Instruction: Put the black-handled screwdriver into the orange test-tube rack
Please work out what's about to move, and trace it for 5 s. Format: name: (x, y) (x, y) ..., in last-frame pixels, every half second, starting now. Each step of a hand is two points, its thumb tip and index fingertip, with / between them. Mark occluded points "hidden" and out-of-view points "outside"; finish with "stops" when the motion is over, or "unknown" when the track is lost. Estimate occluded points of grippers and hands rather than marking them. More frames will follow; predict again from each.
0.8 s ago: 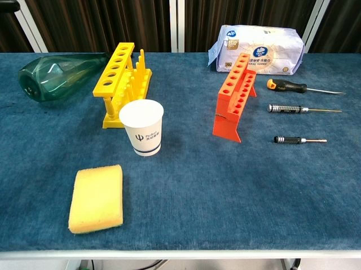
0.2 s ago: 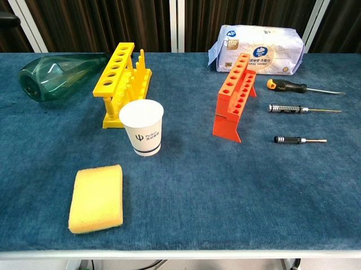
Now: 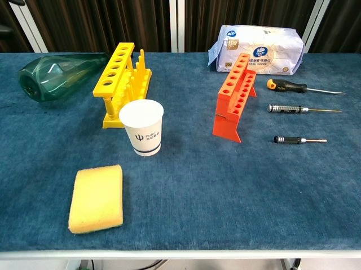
black-handled screwdriver with silver cap: (298, 109) (298, 109) (298, 109) (298, 109) (298, 109) (298, 110) (301, 100) (302, 70) (271, 45) (251, 27) (237, 24)
right robot hand: outside outside (340, 110)/(330, 84) (301, 115)/(288, 95) (286, 114)/(278, 101) (282, 115)/(278, 105) (288, 105)/(283, 93) (293, 70)/(289, 56) (267, 40)/(266, 24) (253, 13)/(251, 6) (242, 5)/(238, 1)

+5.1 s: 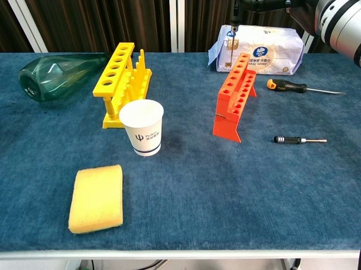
black-handled screwdriver with silver cap: (235, 24) (237, 24) (240, 25) (242, 33) (244, 38) (243, 50) (238, 58) (237, 63) stops
right robot hand: (240, 4)/(236, 1) (244, 3)/(238, 1) (246, 5)/(240, 3) (247, 11)/(239, 8) (249, 18)/(241, 16) (248, 31)/(240, 29) (243, 41)/(236, 39) (242, 48)/(234, 43) (241, 51)/(233, 45) (242, 49)/(238, 38) (244, 47)/(244, 30)

